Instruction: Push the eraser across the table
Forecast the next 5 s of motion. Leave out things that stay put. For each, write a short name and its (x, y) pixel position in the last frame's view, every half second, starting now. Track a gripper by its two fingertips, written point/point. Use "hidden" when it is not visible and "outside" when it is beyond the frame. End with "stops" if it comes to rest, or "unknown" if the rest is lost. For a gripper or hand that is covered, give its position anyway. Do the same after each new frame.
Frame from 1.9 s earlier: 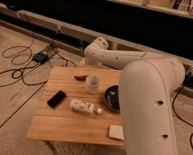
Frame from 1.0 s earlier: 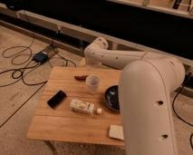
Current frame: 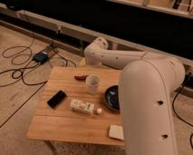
robot's right gripper: (82, 67)/(99, 64) (82, 67)/(99, 64) (77, 69)/(94, 64) (69, 75)/(84, 67) (64, 84)/(77, 74) (60, 91)/(73, 78) (56, 99)/(69, 85) (48, 106)/(61, 91) (44, 107)/(56, 92) (47, 104)/(59, 89) (48, 105)/(61, 90)

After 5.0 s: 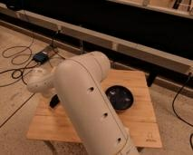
robot's right gripper: (48, 105)/(61, 90) (49, 106)/(62, 91) (51, 106)/(63, 91) (54, 101)/(66, 87) (58, 95)/(69, 82) (61, 91)/(72, 79) (64, 86)/(76, 75) (68, 84)/(80, 73) (72, 82)/(84, 72) (75, 81)/(87, 71) (77, 82)/(89, 72)

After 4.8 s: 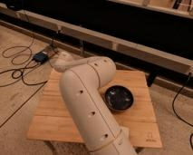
robot's right gripper: (75, 82)/(88, 72) (80, 82)/(92, 72) (83, 81)/(95, 71) (86, 81)/(99, 71) (90, 81)/(102, 71) (93, 80)/(105, 70) (91, 80)/(103, 71) (90, 83)/(102, 73) (92, 85)/(105, 75) (94, 86)/(107, 76) (97, 85)/(109, 75)

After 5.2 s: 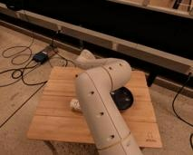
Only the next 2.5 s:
robot's right gripper: (98, 85)/(111, 74) (102, 82)/(115, 73) (106, 81)/(119, 72) (111, 78)/(124, 70) (107, 76)/(120, 68) (101, 77)/(114, 68)

